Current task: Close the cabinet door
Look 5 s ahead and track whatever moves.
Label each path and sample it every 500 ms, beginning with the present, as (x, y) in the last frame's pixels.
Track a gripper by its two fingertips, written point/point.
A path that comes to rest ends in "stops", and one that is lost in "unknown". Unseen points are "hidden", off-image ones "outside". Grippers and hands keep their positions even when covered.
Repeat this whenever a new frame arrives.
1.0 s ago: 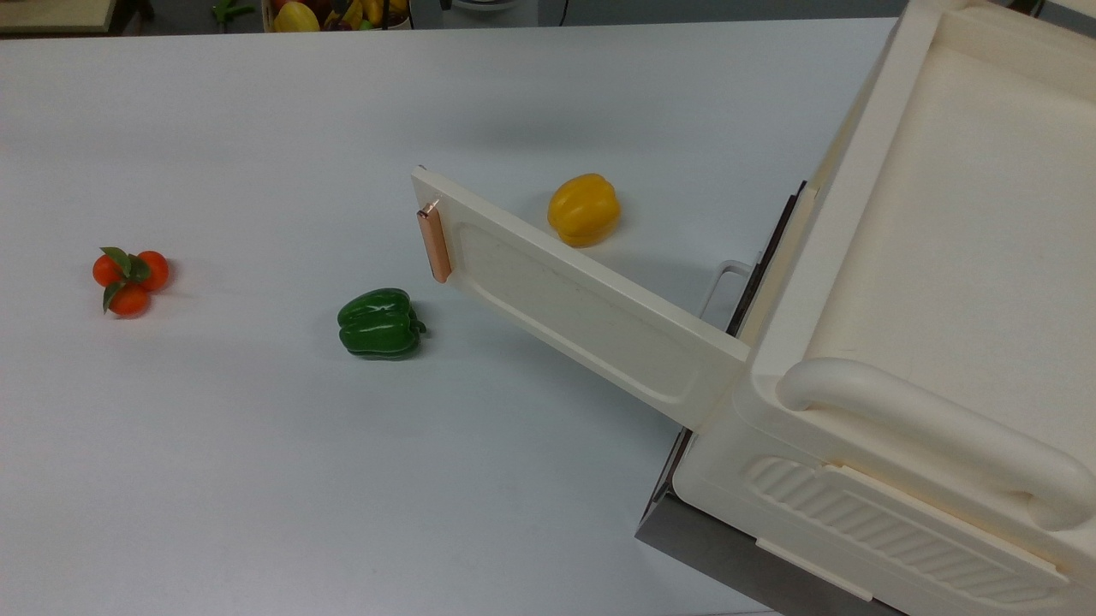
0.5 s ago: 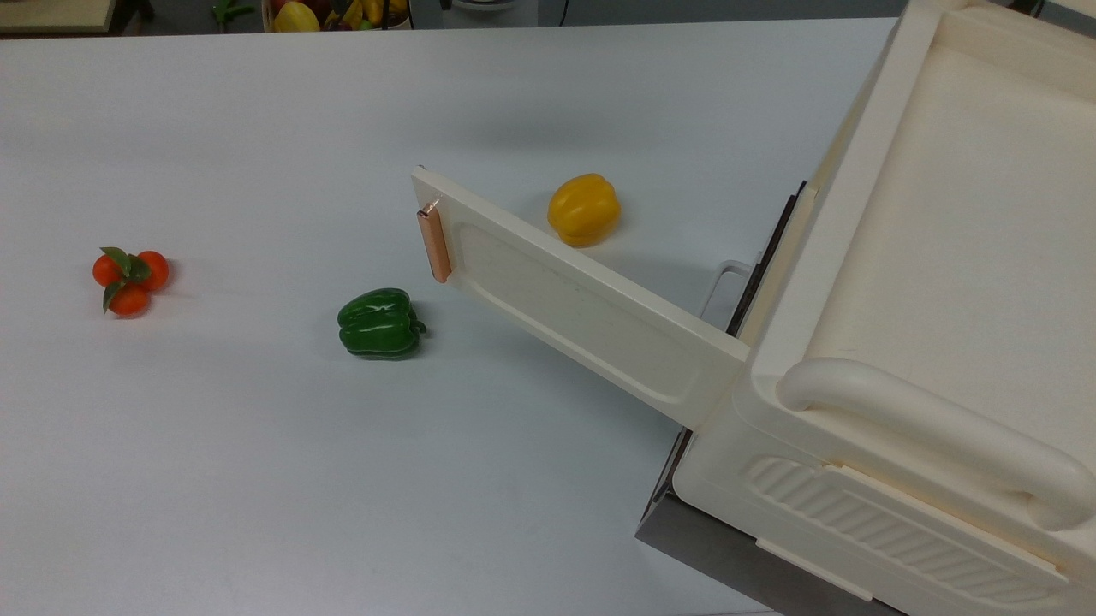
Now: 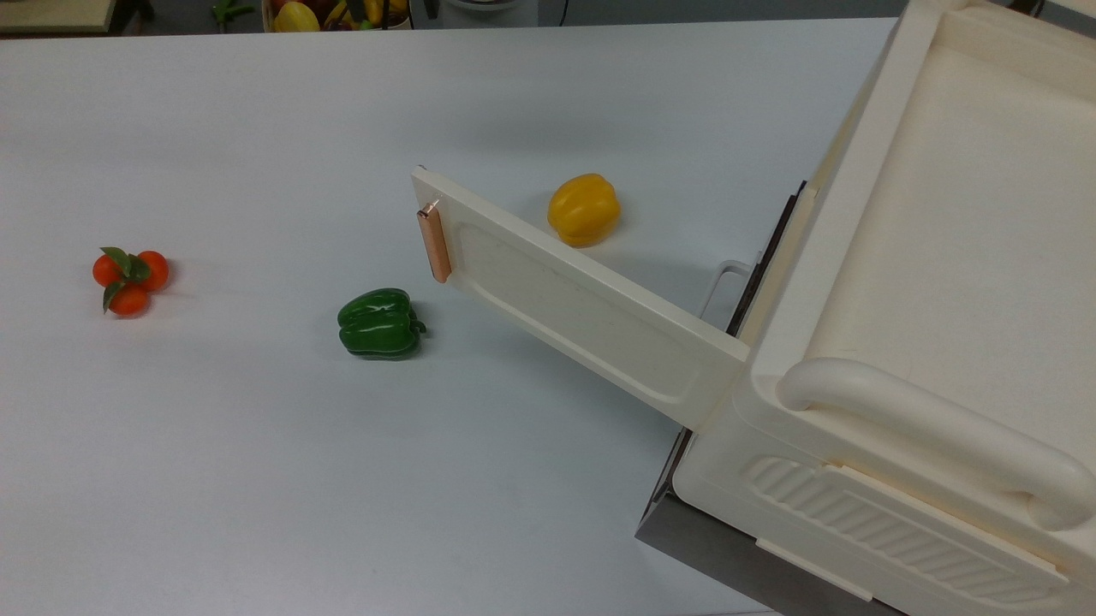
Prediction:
cream cabinet door with copper handle: (577, 306) (577, 306) (577, 306) (577, 306) (577, 306) (579, 305) (598, 287) (620, 277) (664, 266) (709, 257) (747, 251)
gripper: (357, 19)/(428, 15) (393, 27)/(394, 27) (363, 91)/(364, 91) (290, 171)/(291, 171) (320, 248)/(321, 248) (381, 255)/(381, 255) (432, 246)/(433, 245) (493, 220)/(494, 220) (601, 193)/(602, 193) (691, 173)/(691, 172) (758, 154)/(759, 153)

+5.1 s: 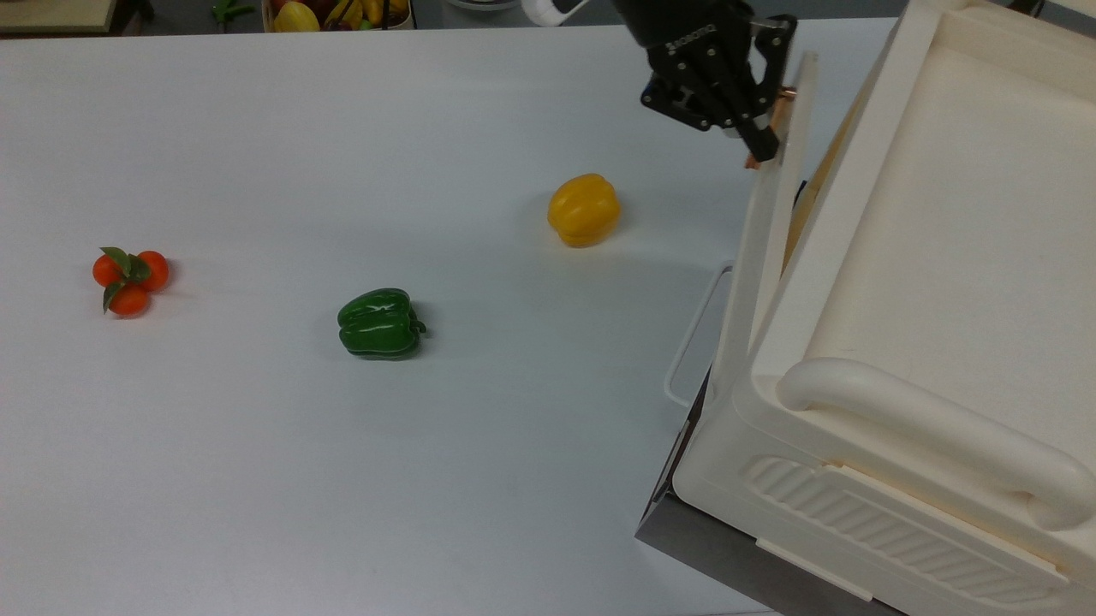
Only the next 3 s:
cream cabinet door with copper handle: (757, 250) (780, 255) stops
gripper: (776, 151)/(777, 151) (827, 148)/(828, 147) (836, 149)/(837, 148) (698, 118)/(702, 117) (511, 28)/(581, 29) outside outside

